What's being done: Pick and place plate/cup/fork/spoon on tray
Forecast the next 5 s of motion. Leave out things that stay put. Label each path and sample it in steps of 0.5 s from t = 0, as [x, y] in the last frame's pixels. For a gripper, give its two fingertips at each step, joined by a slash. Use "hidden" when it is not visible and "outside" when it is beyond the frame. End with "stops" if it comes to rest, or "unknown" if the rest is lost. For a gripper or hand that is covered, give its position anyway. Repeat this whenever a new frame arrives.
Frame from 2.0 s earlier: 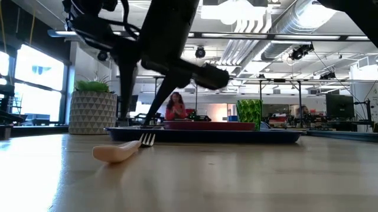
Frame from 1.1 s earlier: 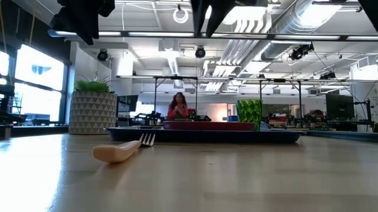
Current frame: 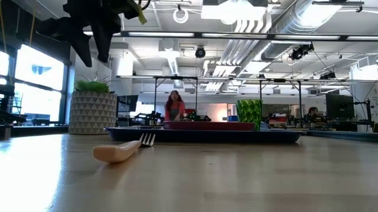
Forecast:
fork with peach handle: [122, 150] [122, 150] [122, 150] [122, 150] [122, 150] [122, 150] [106, 148] [106, 139] [110, 114] [123, 91] [130, 99]
robot's left gripper: [91, 66]/[104, 62] [96, 82]/[111, 78] [97, 99]/[116, 94] [116, 138]/[138, 131] [120, 146]/[142, 140] [121, 161]/[143, 156] [103, 160]/[118, 159] [107, 156]/[113, 156] [126, 124]/[131, 123] [130, 89]/[134, 88] [137, 99]/[140, 99]
robot's right gripper: outside outside/[230, 1] stops

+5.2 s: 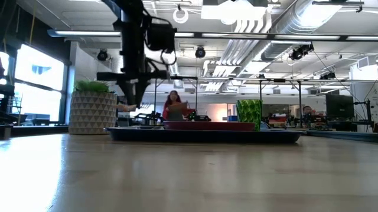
fork with peach handle: [129, 107] [131, 117] [133, 127] stops
robot's left gripper: [134, 108]/[137, 108] [131, 126]/[134, 125] [133, 135]/[135, 134] [132, 135]/[137, 135] [136, 132]/[143, 131] [127, 132]/[134, 132] [128, 132]/[135, 131] [135, 115]/[142, 114] [150, 79]/[155, 75] [142, 31]/[143, 23] [115, 41]/[113, 34]
robot's right gripper: outside/[232, 1] outside/[232, 1] outside/[232, 1] outside/[233, 1] outside/[233, 1] outside/[233, 1] outside/[233, 1] outside/[233, 1] outside outside outside

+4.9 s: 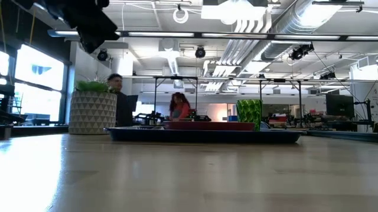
robot's left gripper: [120, 37]/[118, 30] [100, 57]/[97, 50] [95, 51]/[91, 43] [96, 49]/[92, 42] [95, 62]/[92, 54] stops
robot's right gripper: outside outside outside outside outside outside [305, 22]/[303, 28] [306, 38]/[304, 45] [305, 43]/[300, 52] [315, 53]/[308, 62] [315, 53]/[308, 63]

